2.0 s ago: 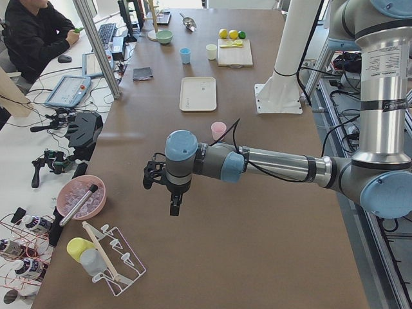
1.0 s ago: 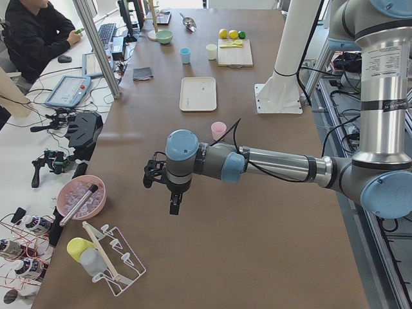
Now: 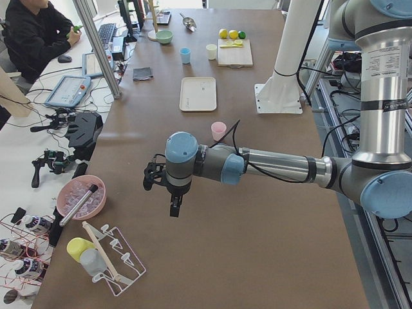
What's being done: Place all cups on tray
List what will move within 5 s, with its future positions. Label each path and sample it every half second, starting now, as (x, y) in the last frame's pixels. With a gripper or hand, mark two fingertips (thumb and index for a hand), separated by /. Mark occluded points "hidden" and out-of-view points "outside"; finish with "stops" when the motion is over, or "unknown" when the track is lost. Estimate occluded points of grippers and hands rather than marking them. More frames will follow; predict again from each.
robot's left gripper: (175, 213)/(179, 190) (170, 207)/(175, 185) (167, 200)/(174, 179) (165, 202)/(173, 182) (166, 202)/(174, 182) (165, 199)/(172, 179) (164, 198)/(172, 178) (165, 198)/(173, 177) (165, 197)/(173, 177) (163, 187)/(169, 166) (176, 159)/(179, 140)
robot's right gripper: (204, 7)/(204, 2) (204, 7)/(204, 2) (202, 9)/(201, 4) (198, 17)/(197, 12) (200, 29)/(199, 25) (205, 41)/(205, 35) (211, 47)/(210, 41) (213, 50)/(212, 45) (212, 49)/(212, 48) (208, 47)/(208, 46) (204, 49)/(204, 49)

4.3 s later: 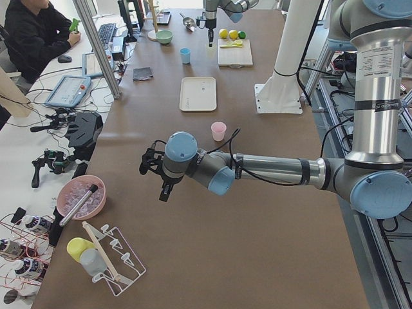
pale yellow cup: (210, 51) (208, 55) (206, 60) (204, 64) (204, 69) (205, 73) (204, 76) stops
pink cup: (218, 131) hidden hidden hidden hidden (218, 131) (218, 131) (218, 131) (218, 131) (218, 130) (215, 120)
robot's left gripper: (164, 195)/(172, 174) (169, 169)/(174, 149) (184, 150)/(186, 133) (195, 141)/(196, 125) (204, 139)/(205, 123) (208, 138)/(210, 123) (210, 139)/(211, 124) (211, 139)/(213, 124) (215, 140)/(216, 127) (217, 137)/(217, 135) (215, 129)/(215, 128)
robot's right gripper: (210, 48)/(210, 47) (205, 47)/(205, 47) (205, 54)/(205, 54) (204, 61)/(204, 61) (203, 66)/(203, 65) (205, 70)/(205, 69) (203, 74)/(203, 74) (203, 75)/(203, 73) (202, 71)/(202, 65) (197, 63)/(199, 57) (192, 54)/(194, 48)

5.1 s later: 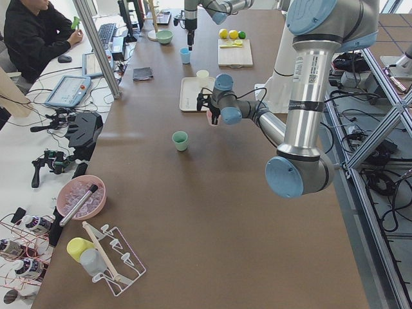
pink cup: (214, 117) (210, 108) (206, 100) (205, 95) (208, 97) stops
robot's left gripper: (213, 123)/(213, 122) (206, 102)/(206, 102) (203, 99)/(203, 98) (205, 100)/(205, 99) (208, 102)/(208, 101) (206, 104)/(207, 99) (205, 105)/(206, 94) (203, 103)/(204, 92) (197, 98)/(199, 86) (182, 101)/(185, 88) (163, 118)/(169, 107)
robot's right gripper: (190, 52)/(192, 46) (188, 46)/(189, 39) (188, 42)/(188, 35) (188, 43)/(189, 36) (189, 44)/(190, 36) (186, 46)/(187, 39) (185, 50)/(186, 43) (187, 54)/(187, 49) (186, 55)/(186, 54) (184, 53)/(184, 53) (181, 57)/(181, 56)

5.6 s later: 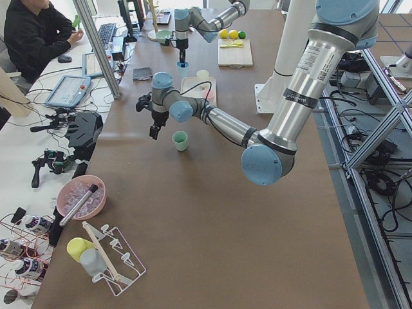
blue cup: (183, 70) (186, 76) (188, 81) (188, 81) (187, 81) (187, 81) (187, 81) (187, 81) (187, 81) hidden hidden
green cup: (180, 141) (180, 141) (180, 141) (180, 141) (180, 141) (180, 141) (180, 141) (178, 125) (179, 110) (187, 98) (190, 96)
robot's left gripper: (155, 139)/(163, 127) (157, 142)/(165, 130) (161, 144)/(169, 132) (164, 146)/(171, 133) (167, 150)/(174, 137) (174, 151)/(180, 139) (177, 146)/(179, 143) (176, 132)/(176, 132) (176, 111)/(176, 110) (187, 100)/(187, 100) (191, 97)/(191, 97)
robot's right gripper: (183, 69)/(183, 69) (188, 77)/(188, 77) (189, 80)/(189, 79) (187, 79)/(187, 74) (181, 70)/(183, 64) (175, 61)/(178, 56) (172, 52)/(175, 48) (176, 38)/(179, 35) (186, 34)/(187, 30) (189, 33)/(190, 28) (192, 32)/(192, 26)

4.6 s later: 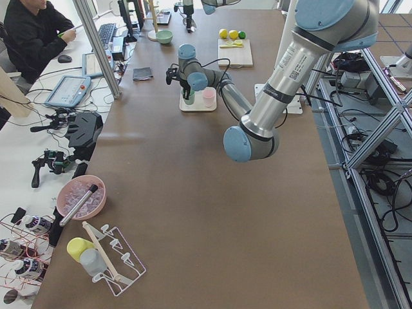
person's hand: (71, 32)/(76, 32) (76, 34)/(80, 36) (79, 36)/(84, 39) (79, 36)/(84, 38) (78, 35)/(83, 36) (77, 33)/(82, 34) (76, 31)/(82, 32) (76, 32)/(82, 34) (76, 34)/(82, 36) (77, 35)/(83, 38) (79, 37)/(85, 39)
robot's left gripper: (188, 99)/(188, 99) (191, 97)/(191, 97) (191, 98)/(191, 98) (190, 101)/(190, 97) (181, 100)/(184, 90) (168, 111)/(173, 98) (159, 130)/(164, 116) (158, 159)/(164, 143) (166, 190)/(172, 171) (178, 213)/(185, 191) (174, 210)/(180, 189)
robot's right gripper: (190, 33)/(191, 28) (192, 32)/(193, 26) (195, 30)/(196, 25) (195, 29)/(196, 23) (194, 24)/(195, 19) (194, 18)/(195, 13) (193, 14)/(194, 9) (194, 8)/(196, 4) (201, 6)/(203, 1) stops

